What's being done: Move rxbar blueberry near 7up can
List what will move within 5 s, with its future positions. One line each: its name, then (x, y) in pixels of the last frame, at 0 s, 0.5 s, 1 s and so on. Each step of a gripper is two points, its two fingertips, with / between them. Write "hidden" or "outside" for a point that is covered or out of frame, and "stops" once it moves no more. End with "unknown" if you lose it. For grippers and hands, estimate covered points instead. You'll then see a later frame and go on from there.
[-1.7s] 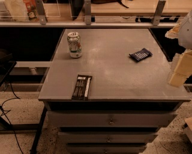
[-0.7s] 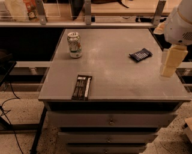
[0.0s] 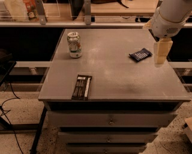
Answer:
robot gripper: (143, 28)/(158, 66) (144, 28)/(158, 66) (146, 27)/(162, 65) (148, 27)/(167, 64) (144, 28)/(166, 61) (140, 28)/(164, 58) (135, 30)/(159, 58) (132, 33)/(156, 60) (130, 37)/(154, 62) (130, 41)/(151, 62) (130, 43)/(149, 62)

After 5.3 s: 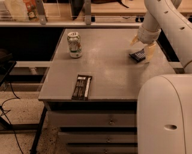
robot gripper: (131, 45)/(147, 63) (132, 47)/(146, 61) (133, 48)/(142, 57) (133, 48)/(143, 57) (133, 48)/(143, 58) (133, 48)/(143, 58) (133, 48)/(143, 58) (134, 49)/(143, 58) (135, 50)/(144, 57) (134, 49)/(143, 57) (134, 48)/(143, 55)

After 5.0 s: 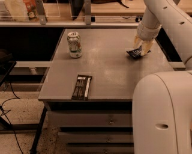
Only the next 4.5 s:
blue rxbar blueberry bar: (139, 52) (140, 50) (139, 48) (131, 47) (121, 46) (111, 48) (104, 49) (98, 50) (94, 51) (89, 53)
robot gripper: (134, 48)/(143, 55) (136, 45)/(144, 53) (135, 43)/(143, 52) (127, 41)/(135, 50) (117, 41)/(125, 50) (108, 43)/(116, 52) (101, 44)/(109, 53) (95, 43)/(103, 53) (90, 42)/(99, 52) (86, 40)/(96, 52)

